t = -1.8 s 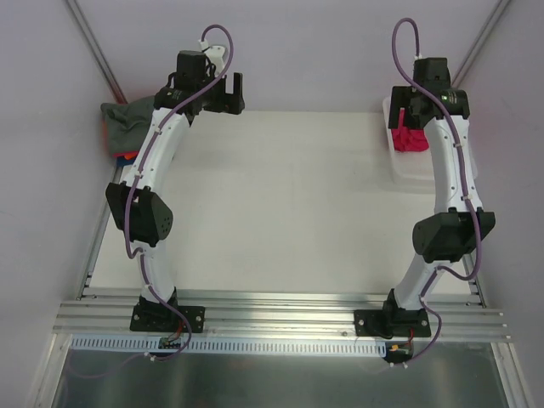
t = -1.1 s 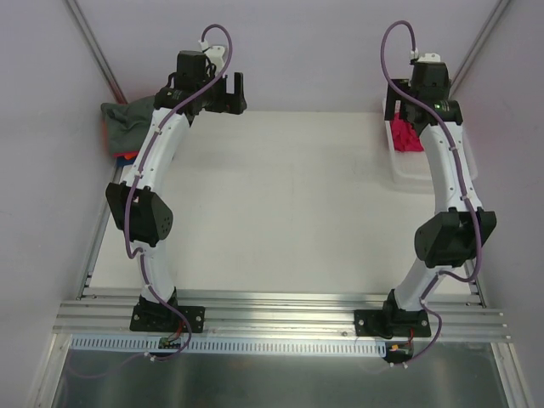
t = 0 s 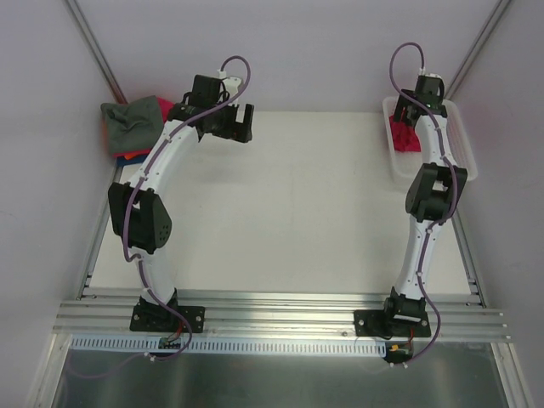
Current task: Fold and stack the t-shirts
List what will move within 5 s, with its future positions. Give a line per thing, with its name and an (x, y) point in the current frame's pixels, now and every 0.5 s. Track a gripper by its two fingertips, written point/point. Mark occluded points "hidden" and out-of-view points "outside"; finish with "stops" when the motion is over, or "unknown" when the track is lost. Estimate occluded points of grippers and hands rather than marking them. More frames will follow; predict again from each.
crimson t-shirt: (410, 133) (410, 133) (384, 128) (358, 123) (334, 162) (309, 203) (298, 220) (298, 220) (298, 216) (298, 209) (298, 196)
robot's left gripper: (225, 131)/(252, 138) (229, 132)/(256, 141) (230, 129)/(257, 138) (189, 117)/(219, 118) (136, 103)/(172, 99) (136, 127)/(174, 129) (141, 134)/(178, 137) (125, 138)/(163, 137) (124, 133)/(161, 130) (126, 132)/(161, 128) (139, 148)/(172, 143)
robot's right gripper: (401, 119)/(422, 124) (406, 127)/(406, 127) (419, 99)/(419, 99) (362, 66)/(362, 66) (324, 172)/(340, 161) (318, 178)/(341, 169) (307, 177)/(322, 176) (289, 193)/(302, 192) (295, 200)/(308, 200) (303, 201)/(303, 201) (300, 131)/(300, 131)

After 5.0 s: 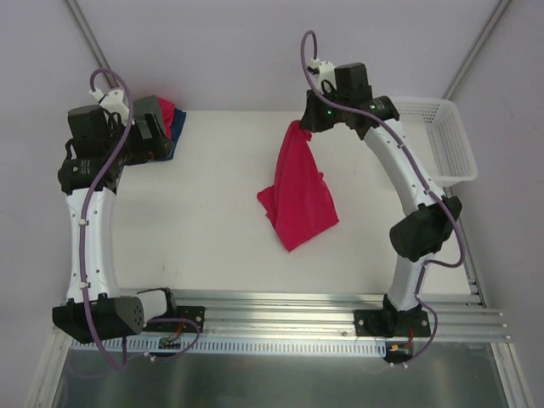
crimson t-shirt: (298, 192) (290, 176) (284, 194) (281, 217) (281, 217) (283, 216) (292, 208) (314, 179) (292, 150) (284, 170) (299, 202)
robot's left gripper: (140, 149)/(172, 143) (136, 148)/(168, 141) (136, 149)/(167, 141) (145, 158)/(174, 149) (145, 170)/(172, 159) (138, 163)/(165, 151) (144, 161)/(168, 146) (139, 142)/(162, 127) (131, 140)/(158, 127) (129, 146)/(157, 133) (131, 147)/(158, 133)
robot's right gripper: (301, 125)/(301, 125) (302, 95)/(302, 95) (281, 205)/(298, 189) (295, 172)/(316, 169) (285, 170)/(299, 168) (296, 185)/(298, 185) (331, 167)/(331, 167) (348, 141)/(348, 141) (275, 92)/(275, 92) (337, 81)/(337, 81) (314, 167)/(336, 158)

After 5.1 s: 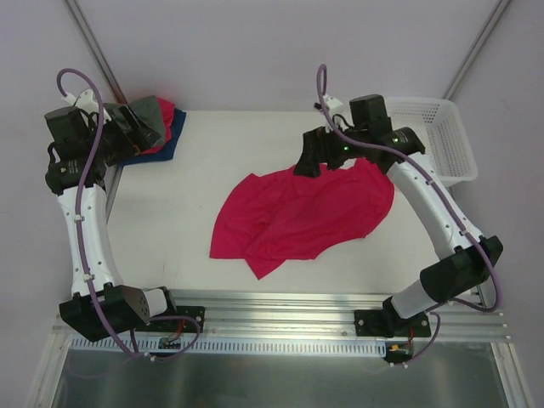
robot's left gripper: (131, 147)/(158, 133) (128, 141)/(156, 129) (130, 143)/(157, 130) (131, 144)/(157, 130) (127, 145)/(154, 131) (134, 161)/(160, 147) (135, 159)/(160, 144) (138, 158)/(163, 144) (140, 163)/(164, 149) (137, 157)/(162, 142) (153, 185)/(174, 168)
robot's right gripper: (294, 173)/(314, 162) (291, 253)/(304, 246) (265, 267)/(273, 260) (251, 281)/(260, 274) (247, 284)/(256, 278) (250, 281)/(259, 274) (258, 284)/(266, 276) (259, 281)/(263, 277) (263, 276)/(263, 276) (280, 246)/(280, 246) (274, 222)/(274, 222)

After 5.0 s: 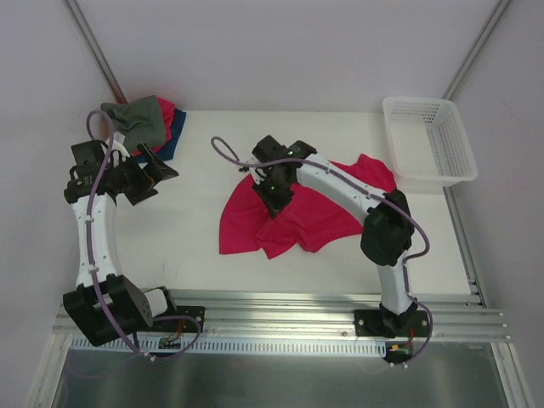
robot's left gripper: (157, 190)/(176, 172) (186, 231)/(197, 207) (198, 253)/(204, 235) (206, 248)/(212, 235) (216, 241)/(221, 232) (211, 259)/(218, 251) (211, 258)/(218, 251) (216, 254)/(223, 248) (218, 252)/(223, 248) (215, 249)/(220, 245) (213, 247)/(219, 244)
robot's right gripper: (273, 217)/(273, 217) (274, 212)/(294, 196) (259, 230)/(278, 216) (253, 243)/(271, 229) (254, 241)/(272, 227) (252, 239)/(270, 225) (252, 239)/(270, 224) (252, 236)/(271, 222) stops

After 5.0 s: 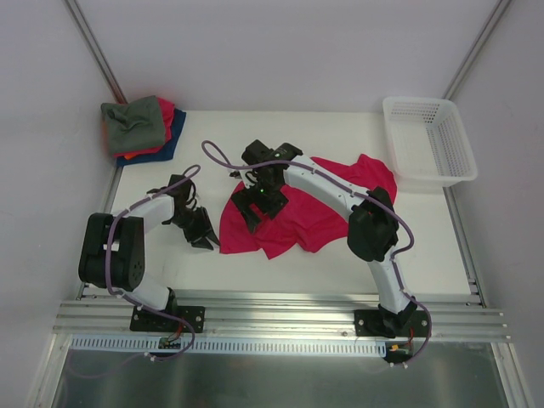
crimson t-shirt: (306, 207) (306, 207) (306, 207) (306, 206) (306, 206) (306, 206) (306, 206) (307, 204) (312, 195) (294, 170) (266, 134)
robot's left gripper: (213, 247)/(219, 244) (218, 251)/(224, 248) (226, 249)/(227, 248) (221, 244)/(222, 244) (214, 239)/(215, 238) (214, 237)/(214, 237) (212, 237)/(213, 236) (212, 237)/(213, 236) (210, 199)/(211, 199) (190, 124)/(191, 124) (163, 72)/(164, 72)
robot's right gripper: (252, 232)/(270, 219) (251, 230)/(270, 217) (254, 227)/(273, 214) (257, 248)/(277, 235) (260, 257)/(272, 246) (256, 265)/(264, 255) (262, 261)/(267, 255) (269, 249)/(269, 249) (286, 183)/(286, 183) (312, 135)/(312, 135) (370, 83)/(370, 83)

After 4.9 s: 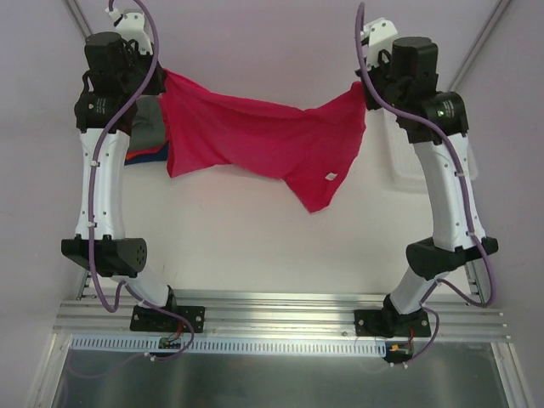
crimson t-shirt: (264, 136) (278, 126) (262, 136) (175, 154) (164, 150) (248, 153) (341, 153) (304, 161) (268, 168) (292, 140) (328, 174)
robot's left gripper: (164, 73)/(165, 73) (143, 63)/(144, 63) (98, 60)/(100, 60) (133, 70)/(134, 70) (184, 75)/(185, 75) (271, 46)/(272, 47) outside/(311, 1) (241, 71)/(241, 72) (240, 45)/(241, 46) outside (313, 21)/(313, 22)
robot's right gripper: (367, 86)/(367, 86) (424, 66)/(424, 66) (497, 82)/(497, 82) (418, 93)/(419, 93) (352, 129)/(382, 120) (352, 146)/(381, 139) (366, 146)/(398, 141) (356, 150)/(384, 143) (347, 157)/(372, 150) (346, 164)/(371, 157) (355, 176)/(382, 165)

